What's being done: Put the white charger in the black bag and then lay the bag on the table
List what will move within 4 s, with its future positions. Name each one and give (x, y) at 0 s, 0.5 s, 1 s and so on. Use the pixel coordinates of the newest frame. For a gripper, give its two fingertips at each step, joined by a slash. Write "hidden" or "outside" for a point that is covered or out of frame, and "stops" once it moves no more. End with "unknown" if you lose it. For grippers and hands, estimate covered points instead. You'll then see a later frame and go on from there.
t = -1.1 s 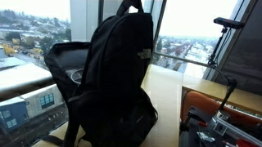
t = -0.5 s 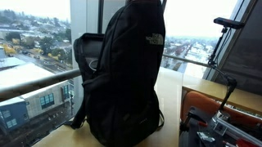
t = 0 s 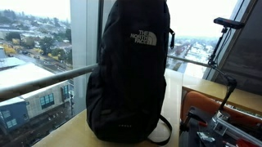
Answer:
black backpack: (129, 69) (120, 87) (115, 92) (127, 90) (128, 91) (129, 97) (129, 103) (128, 108) (127, 113)
gripper: outside outside outside outside (145, 15)/(145, 15) (149, 40)/(148, 40) (148, 47)/(147, 47) (148, 42)/(145, 43) (152, 32)/(148, 32)

